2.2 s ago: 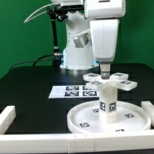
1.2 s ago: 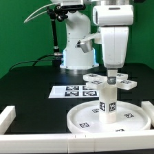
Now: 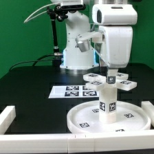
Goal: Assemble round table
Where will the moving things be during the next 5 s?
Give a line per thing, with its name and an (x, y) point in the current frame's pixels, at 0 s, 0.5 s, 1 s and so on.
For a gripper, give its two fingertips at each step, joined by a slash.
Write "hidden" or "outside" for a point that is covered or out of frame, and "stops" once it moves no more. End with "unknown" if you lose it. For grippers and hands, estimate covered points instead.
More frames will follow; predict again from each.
white cross-shaped table base: (109, 81) (109, 81) (107, 81) (106, 81) (106, 81) (106, 81) (106, 81) (107, 81) (107, 82) stops
gripper: (110, 82)/(104, 75) (110, 85)/(105, 77) (107, 86)/(104, 80) (106, 86)/(104, 80) (100, 86)/(108, 81) (99, 85)/(112, 81) (96, 84)/(114, 82) (97, 84)/(116, 83) (99, 82)/(117, 83) (102, 82)/(115, 84) (104, 81)/(112, 85)

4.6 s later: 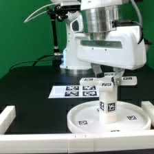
gripper: (102, 81)/(115, 85) (105, 81)/(112, 85) (108, 81)/(109, 86) (110, 78)/(109, 85) (110, 73)/(113, 79) (107, 73)/(125, 77) (103, 76)/(128, 76) (101, 79)/(129, 75) (100, 80)/(124, 74) (104, 80)/(119, 72) (107, 82)/(111, 73)

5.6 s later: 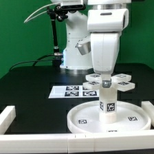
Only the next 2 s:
white round tabletop: (109, 119) (108, 119) (107, 119) (107, 119) (106, 119)
gripper: (108, 87)/(110, 77) (108, 90)/(108, 81) (106, 89)/(107, 82) (101, 89)/(108, 82) (98, 87)/(111, 83)

